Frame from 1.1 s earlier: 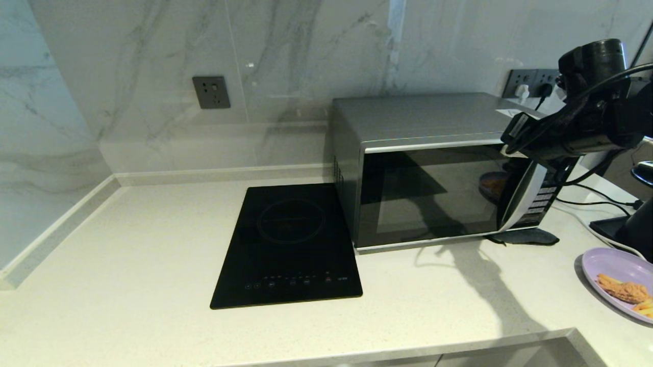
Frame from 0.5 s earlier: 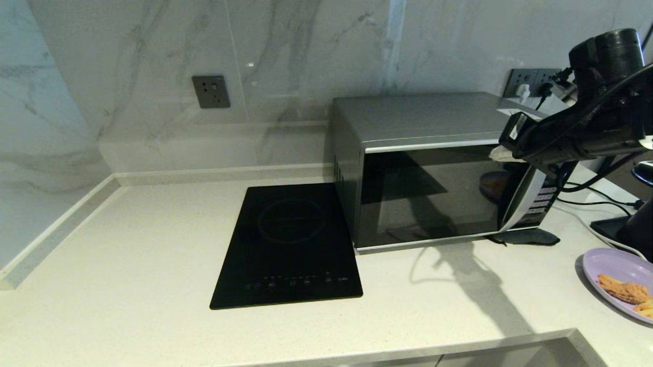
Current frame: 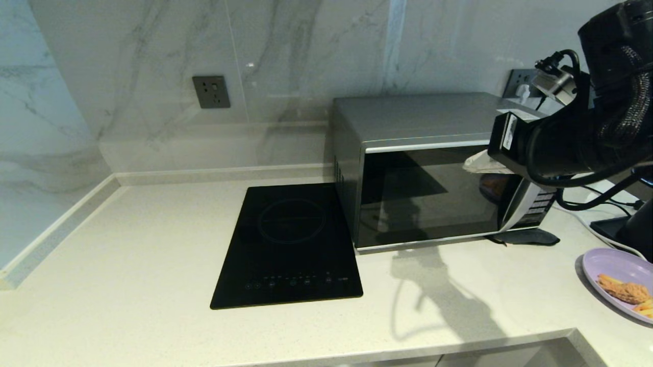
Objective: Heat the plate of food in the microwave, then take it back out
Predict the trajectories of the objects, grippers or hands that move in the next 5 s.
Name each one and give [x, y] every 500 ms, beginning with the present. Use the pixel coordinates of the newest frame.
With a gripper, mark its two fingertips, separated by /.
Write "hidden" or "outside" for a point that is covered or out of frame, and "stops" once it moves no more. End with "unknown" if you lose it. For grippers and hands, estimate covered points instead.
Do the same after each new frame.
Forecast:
robot's right gripper: [454, 170]/[455, 170] [417, 183]/[418, 184] [395, 171]/[396, 171] [378, 168]/[379, 168] [367, 171]/[368, 171] [358, 162]/[359, 162] [362, 160]/[363, 160] [435, 145]/[436, 145] outside outside outside

